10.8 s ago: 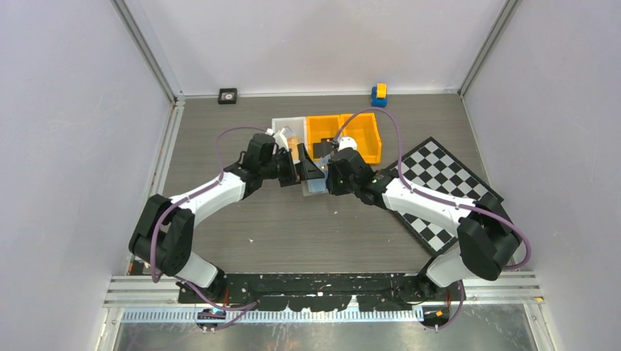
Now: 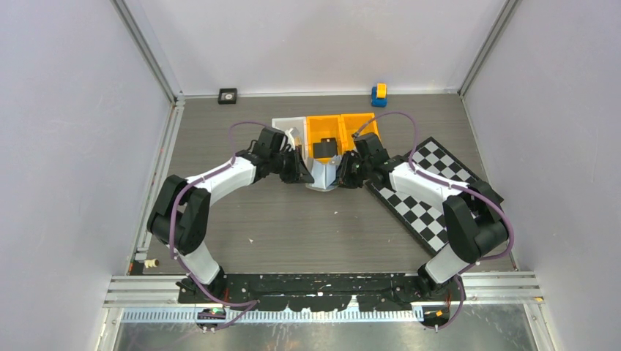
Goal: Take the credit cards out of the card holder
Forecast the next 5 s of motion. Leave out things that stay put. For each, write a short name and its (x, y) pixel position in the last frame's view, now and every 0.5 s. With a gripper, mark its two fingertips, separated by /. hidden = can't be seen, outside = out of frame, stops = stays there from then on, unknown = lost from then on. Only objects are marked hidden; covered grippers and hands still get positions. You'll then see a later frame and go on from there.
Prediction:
robot's left gripper: (312, 180)/(313, 180) (319, 179)/(320, 179) (325, 185)/(325, 185) (326, 186)/(327, 186) (327, 187)/(328, 187) (324, 188)/(333, 186) (323, 190)/(333, 187) (320, 189)/(331, 186) (315, 185)/(324, 181) (311, 181)/(317, 178) (308, 185)/(319, 180)

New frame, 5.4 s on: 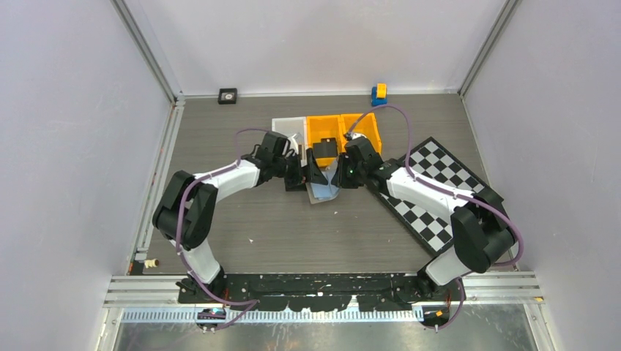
light blue card holder: (323, 185) (322, 184) (322, 183) (321, 182) (320, 181) (320, 179) (319, 178) (318, 177) stops
robot's left gripper: (310, 188)/(327, 181) (306, 185)/(320, 182) (309, 191)/(319, 191) (305, 195)/(321, 195) (306, 191)/(324, 191) (305, 197)/(325, 200) (296, 194)/(315, 198) (297, 190)/(318, 184) (309, 187)/(326, 179) (317, 179)/(318, 178) (311, 177)/(312, 177)

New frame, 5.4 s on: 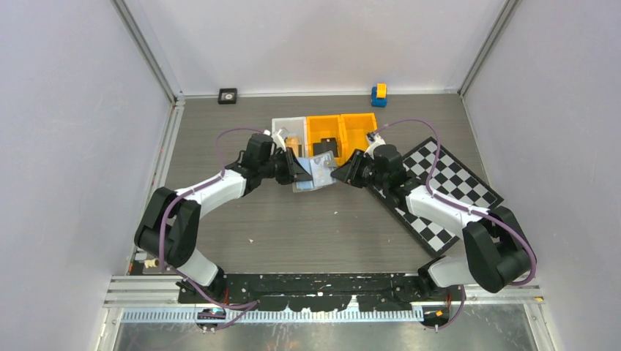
light blue card holder: (315, 173) (315, 174) (314, 175) (314, 176) (314, 178) (313, 179) (313, 180) (312, 181) stops
robot's right gripper: (332, 174)/(336, 175) (329, 174)/(331, 174) (323, 176)/(328, 177) (325, 174)/(327, 175) (323, 174)/(327, 175) (330, 170)/(334, 171) (331, 169)/(334, 170) (330, 170)/(333, 171) (331, 170)/(331, 171) (329, 173)/(329, 173) (322, 179)/(323, 179)

